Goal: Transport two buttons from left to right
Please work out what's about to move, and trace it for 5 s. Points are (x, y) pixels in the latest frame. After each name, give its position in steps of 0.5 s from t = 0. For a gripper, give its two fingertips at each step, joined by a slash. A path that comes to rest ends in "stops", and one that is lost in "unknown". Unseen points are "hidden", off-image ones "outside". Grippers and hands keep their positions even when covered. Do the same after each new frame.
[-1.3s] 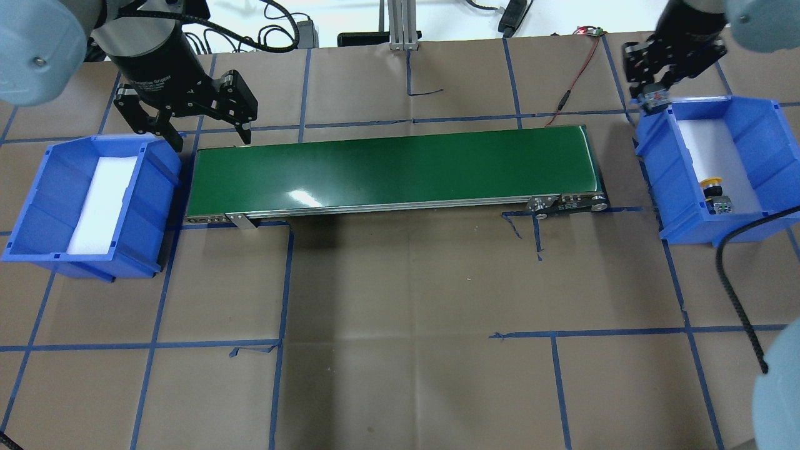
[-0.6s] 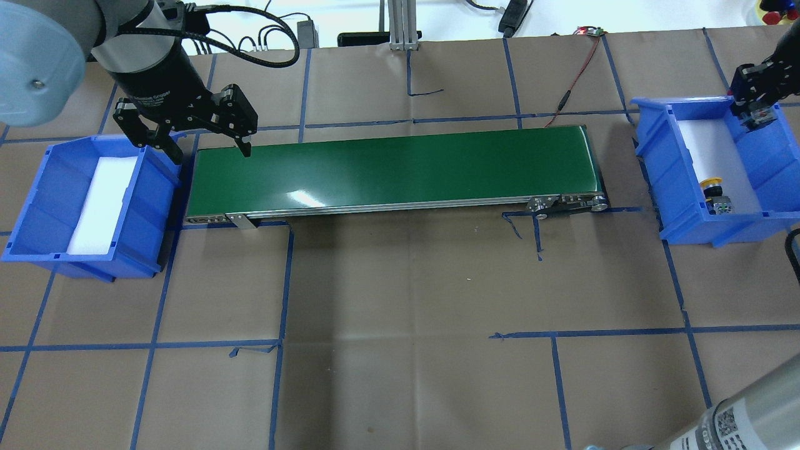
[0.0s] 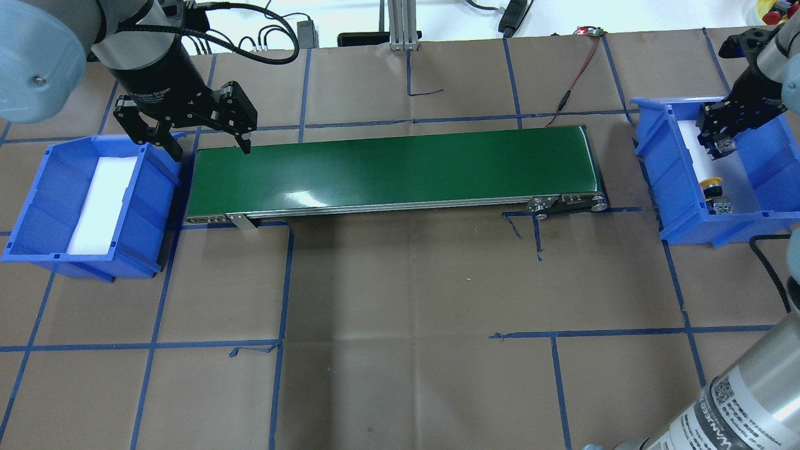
red-capped push button: (720, 144) (709, 153) (704, 153) stops
robot's right gripper: (708, 137)/(728, 135) (695, 150)/(714, 149) (690, 143)/(733, 140) (710, 102)/(761, 96) (685, 68)/(745, 65) (587, 82)/(654, 82) (540, 131)/(608, 129) (541, 156)/(610, 154) stops

